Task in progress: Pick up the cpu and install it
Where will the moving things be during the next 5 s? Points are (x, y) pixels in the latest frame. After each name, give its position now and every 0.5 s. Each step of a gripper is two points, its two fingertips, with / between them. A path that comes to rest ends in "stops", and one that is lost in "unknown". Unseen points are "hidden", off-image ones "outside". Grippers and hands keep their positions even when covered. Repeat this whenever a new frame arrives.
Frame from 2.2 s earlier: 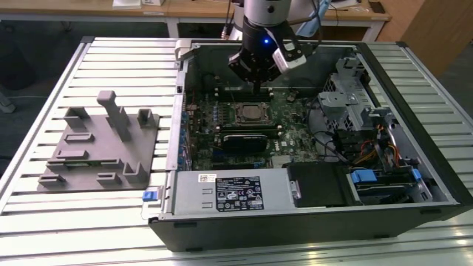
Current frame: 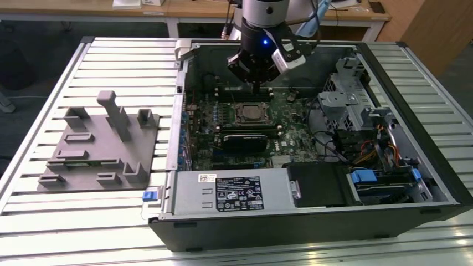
gripper: (254, 96)/(254, 96) (254, 96)/(254, 96) (254, 96)/(253, 96) (253, 96)/(253, 96) (253, 96)/(252, 96) (252, 97)/(251, 97) (248, 97)/(248, 97) (244, 97)/(244, 97) (244, 98)/(244, 98) (242, 98)/(242, 98) (238, 99)/(238, 99)

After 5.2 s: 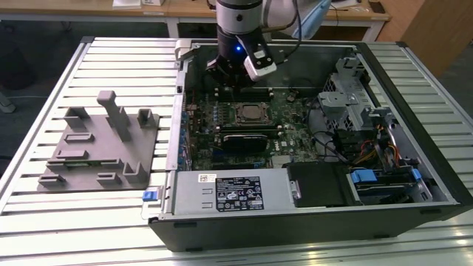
thin metal CPU socket lever: (233, 95) (233, 95) (233, 95) (233, 95) (233, 95) (233, 95) (233, 95) (233, 95) (235, 95) (237, 95) (243, 96)
gripper: (236, 100)/(236, 100) (231, 100)/(231, 100) (227, 98)/(227, 98) (225, 96)/(225, 96) (224, 94)/(224, 94) (224, 93)/(224, 93) (224, 92)/(224, 92) (226, 92)/(226, 92) (231, 92)/(231, 92) (234, 92)/(234, 92) (238, 92)/(238, 92)

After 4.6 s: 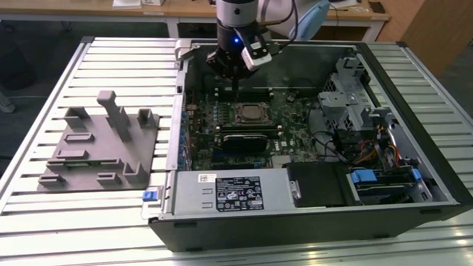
thin metal CPU socket lever: (237, 95) (244, 96) (248, 98) stops
gripper: (235, 92)/(235, 92) (239, 92)/(239, 92) (240, 92)/(239, 92) (243, 92)/(243, 92) (245, 93)/(244, 93) (246, 94)/(246, 94) (248, 95)/(247, 95) (249, 95)/(249, 95) (250, 96)/(250, 96) (253, 96)/(252, 96) (254, 97)/(254, 97)

